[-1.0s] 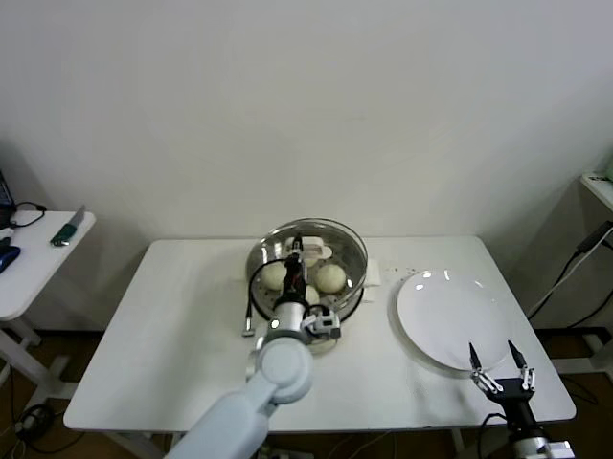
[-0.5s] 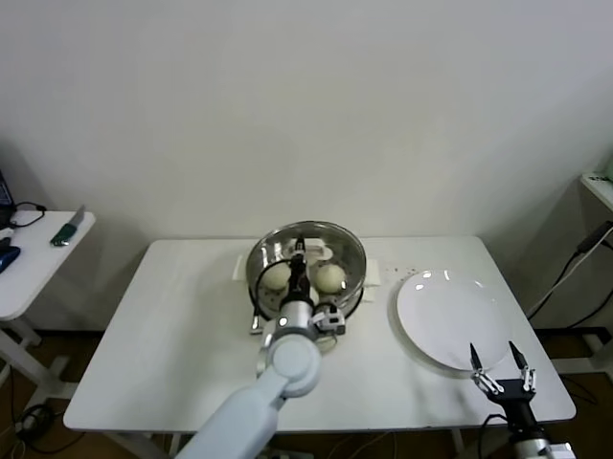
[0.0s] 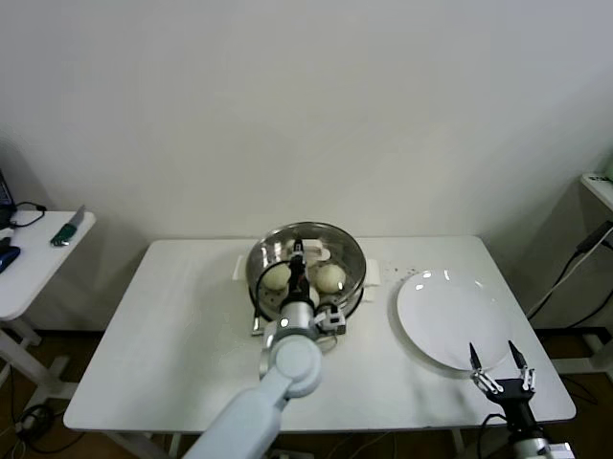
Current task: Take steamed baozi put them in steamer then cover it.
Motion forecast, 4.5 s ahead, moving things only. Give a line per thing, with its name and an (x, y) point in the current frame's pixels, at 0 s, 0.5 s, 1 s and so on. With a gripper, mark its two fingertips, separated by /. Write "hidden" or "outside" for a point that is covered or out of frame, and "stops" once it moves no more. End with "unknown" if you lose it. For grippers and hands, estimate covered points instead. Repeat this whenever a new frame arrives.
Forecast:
robot's left gripper: (298, 236)/(299, 238) (299, 237)/(300, 240) (300, 238)/(300, 240) (298, 239)/(298, 241) (299, 240)/(299, 247) (297, 234)/(301, 257) (251, 239)/(271, 265) (181, 262)/(221, 277) (148, 317)/(188, 320) (148, 343)/(187, 342)

